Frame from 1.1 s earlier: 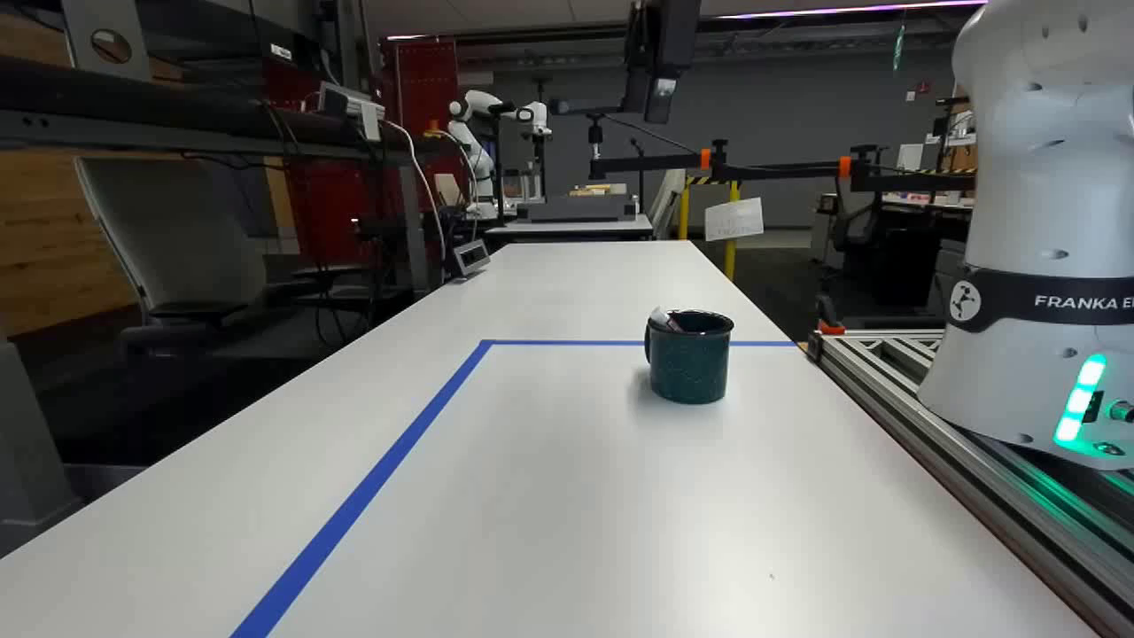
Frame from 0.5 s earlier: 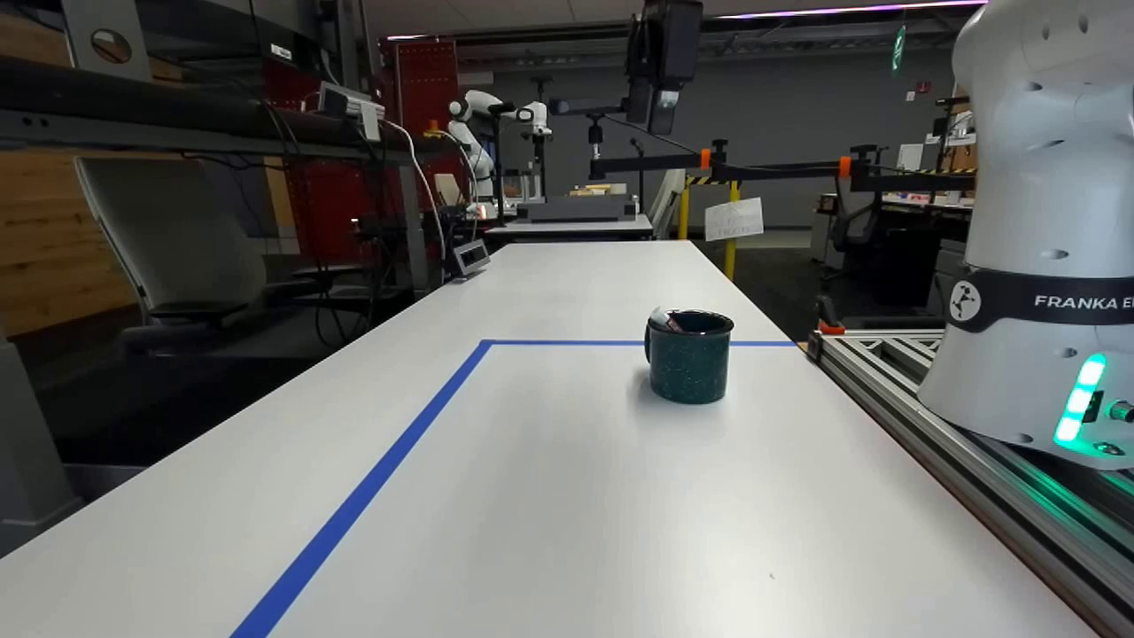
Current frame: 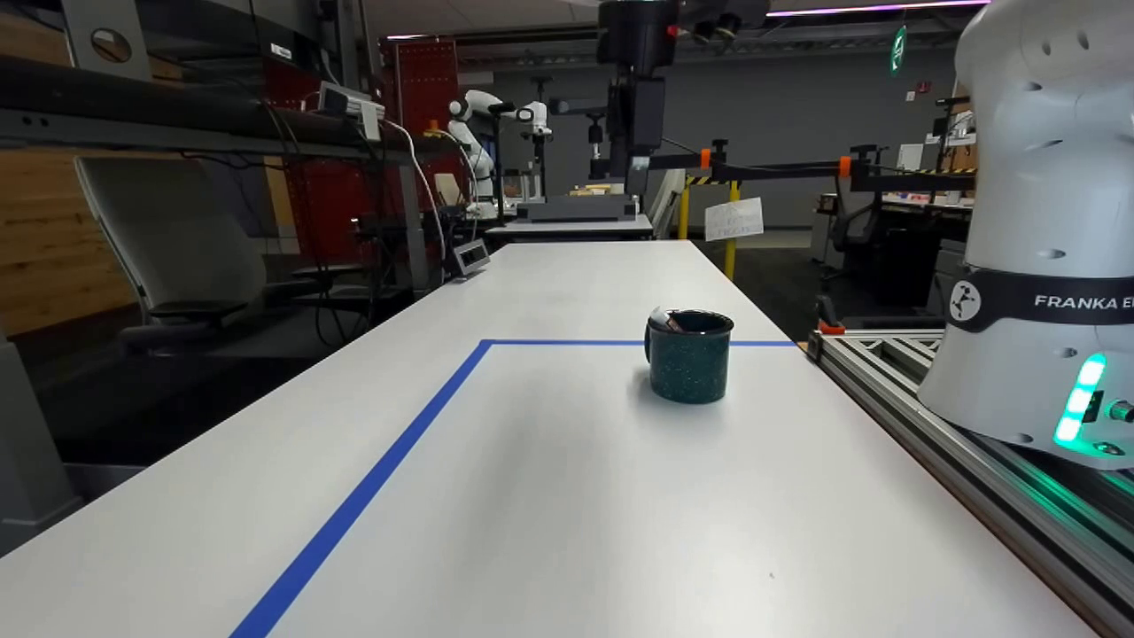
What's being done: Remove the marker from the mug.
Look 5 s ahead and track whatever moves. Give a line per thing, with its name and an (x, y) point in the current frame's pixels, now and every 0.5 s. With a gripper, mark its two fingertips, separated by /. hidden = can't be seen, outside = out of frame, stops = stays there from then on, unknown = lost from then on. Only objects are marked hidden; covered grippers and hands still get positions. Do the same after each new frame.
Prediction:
gripper: (617, 177)/(634, 194) (617, 223)/(630, 244) (648, 252)/(666, 277) (663, 275)/(684, 302) (659, 290)/(678, 317) (643, 300)/(656, 323) (645, 305)/(656, 327) (641, 309)/(645, 322) (652, 300)/(658, 318) stops

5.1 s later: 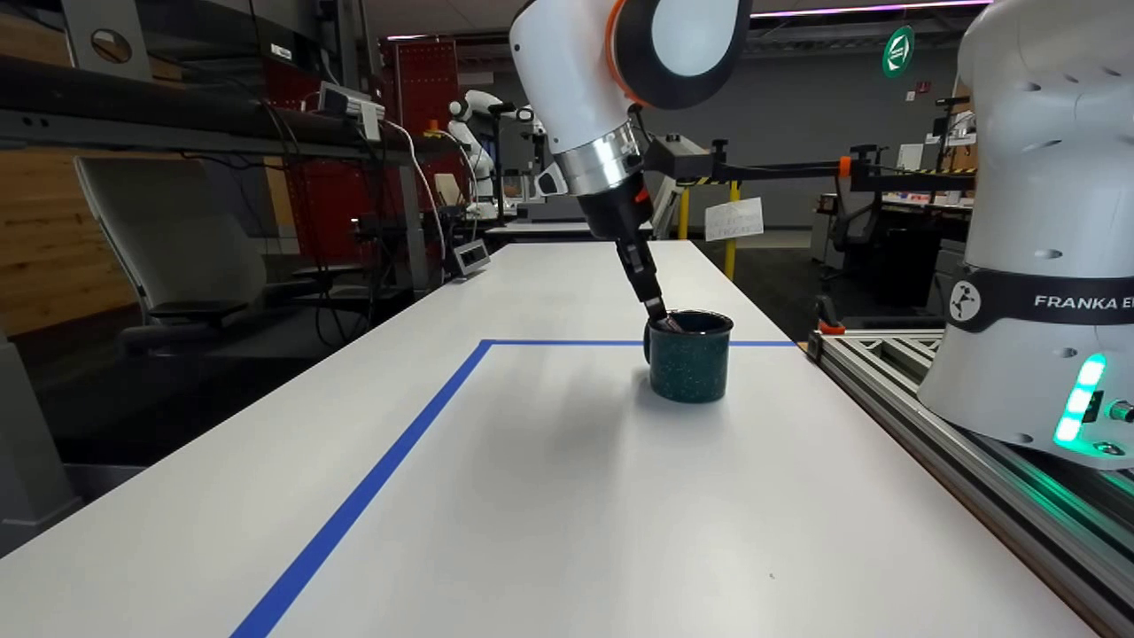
white marker with red cap: (686, 344) (681, 321) (677, 298) (643, 307) (610, 317) (585, 330) (590, 354) (577, 362) (571, 373) (567, 382) (561, 377)
gripper: (655, 309)/(658, 317) (656, 306)/(659, 313) (649, 266)/(652, 273) (597, 227)/(599, 233) (551, 246)/(556, 254) (558, 306)/(566, 312) (561, 333)/(570, 338) (542, 343)/(548, 348) (534, 344)/(542, 357) (540, 300)/(549, 327) (574, 259)/(566, 287)

